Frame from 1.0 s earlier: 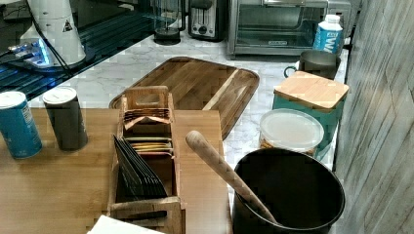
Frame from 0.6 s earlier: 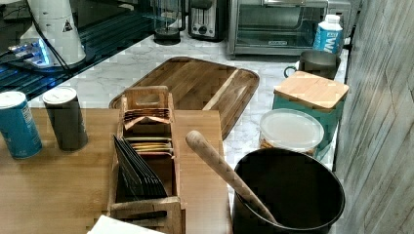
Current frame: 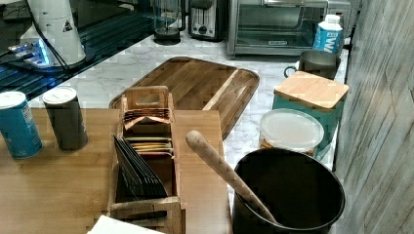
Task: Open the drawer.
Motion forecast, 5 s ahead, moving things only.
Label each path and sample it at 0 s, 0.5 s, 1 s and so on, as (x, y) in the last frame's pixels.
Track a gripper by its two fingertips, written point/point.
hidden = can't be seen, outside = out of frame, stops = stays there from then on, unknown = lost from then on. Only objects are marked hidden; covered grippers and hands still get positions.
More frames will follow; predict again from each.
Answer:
black robot gripper: outside outside (138, 56)/(145, 43) (139, 68)/(146, 55) (140, 88)/(148, 74) (140, 98)/(146, 82) (133, 98)/(143, 86) (126, 101)/(140, 91) (117, 110)/(134, 97) (114, 113)/(131, 100) (116, 112)/(130, 99)

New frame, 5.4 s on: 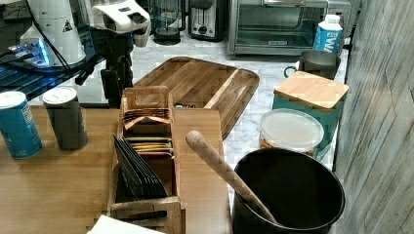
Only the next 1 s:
wooden drawer: (113, 126) (116, 111) (118, 101)
black robot gripper: (116, 111)/(129, 98) (125, 94)/(140, 85) (131, 84)/(147, 77)

